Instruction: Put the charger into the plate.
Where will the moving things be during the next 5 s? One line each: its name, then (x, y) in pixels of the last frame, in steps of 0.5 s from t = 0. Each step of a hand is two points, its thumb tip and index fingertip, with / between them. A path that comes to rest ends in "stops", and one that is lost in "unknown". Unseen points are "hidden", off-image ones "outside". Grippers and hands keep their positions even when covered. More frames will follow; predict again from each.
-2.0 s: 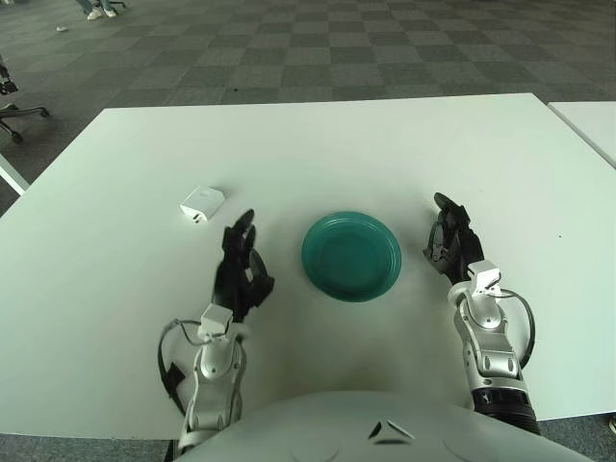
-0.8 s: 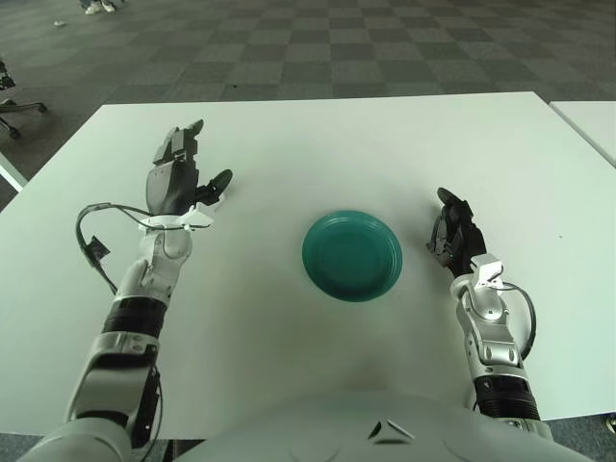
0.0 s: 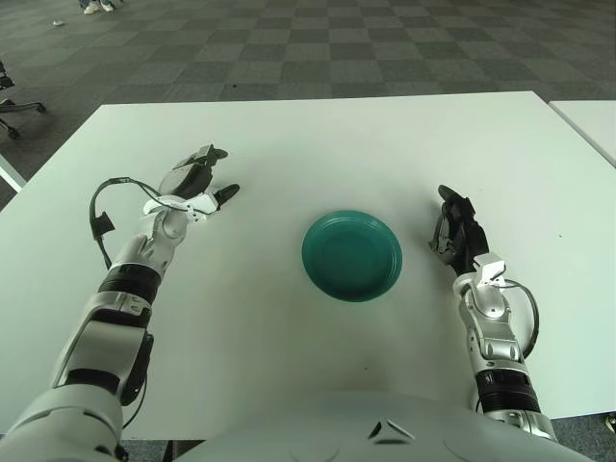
white charger: (202, 204) (202, 204) (202, 203) (202, 202) (203, 201) (203, 201) (205, 200) (209, 199) (217, 198) (224, 199) (226, 200)
left robot hand: (239, 186)/(227, 154) (237, 187)/(224, 158) (230, 193)/(215, 165) (223, 198)/(206, 172) (222, 197)/(205, 175) (221, 196)/(204, 177) (220, 194)/(204, 179) (225, 195)/(210, 179) (233, 197)/(219, 177) (240, 206)/(227, 179) (243, 211)/(229, 180)
right robot hand: (442, 214)/(440, 186) (444, 213)/(442, 184) (446, 212)/(443, 182) (448, 211)/(445, 181) (450, 211)/(447, 181) (453, 211)/(450, 181) stops

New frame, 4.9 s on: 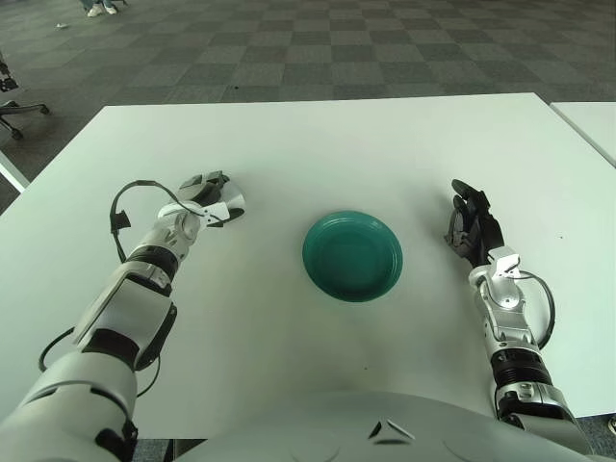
white charger: (226, 200) (227, 200) (222, 199) (223, 197) (224, 194) (224, 192) (283, 190) (336, 204) (361, 232) (367, 246) (365, 247)
left robot hand: (243, 211)/(229, 180) (244, 212)/(231, 180) (240, 209)/(225, 180) (237, 207)/(227, 176) (235, 206)/(229, 173) (233, 204)/(231, 169) (283, 207)/(298, 168) (328, 223)/(357, 185) (350, 250)/(387, 218) (355, 262)/(391, 235) (352, 262)/(389, 236)

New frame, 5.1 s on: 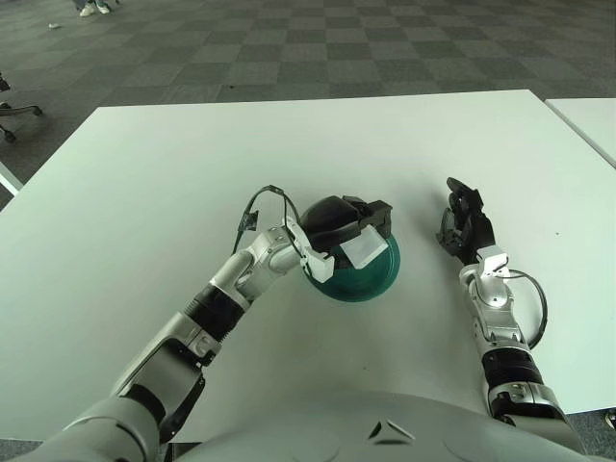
white charger: (364, 246) (364, 248) (378, 268) (377, 274) stops
left robot hand: (351, 262)/(388, 236) (357, 269)/(383, 228) (359, 265)/(390, 215) (348, 253)/(382, 200) (289, 199)/(287, 146) (240, 206)/(230, 166) (246, 225)/(238, 187) (246, 240)/(243, 198) stops
right robot hand: (448, 208)/(448, 178) (445, 204)/(445, 175) (444, 202)/(444, 174) (443, 201)/(443, 173) (444, 202)/(444, 174) (446, 204)/(445, 177) (446, 205)/(444, 176) (446, 206)/(444, 177) (420, 213)/(419, 174) (415, 208)/(418, 159) (419, 204)/(422, 158)

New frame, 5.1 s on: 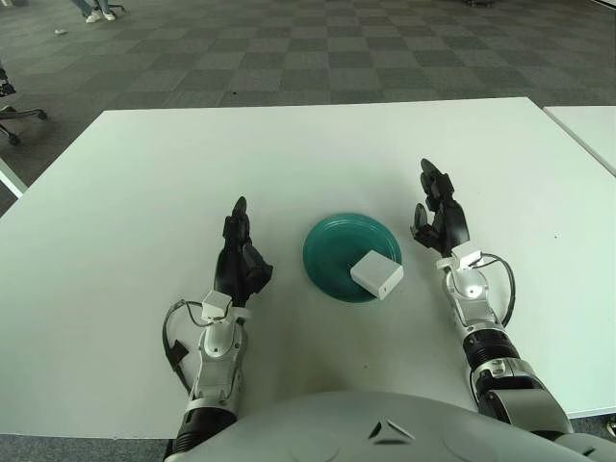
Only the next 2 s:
left robot hand: (245, 244)/(243, 196) (244, 241)/(241, 196) (238, 238)/(233, 193) (232, 228)/(226, 187) (226, 224)/(220, 185)
right robot hand: (420, 203)/(423, 159) (415, 203)/(418, 166) (405, 217)/(407, 181) (404, 197)/(407, 172) (403, 194)/(408, 171)

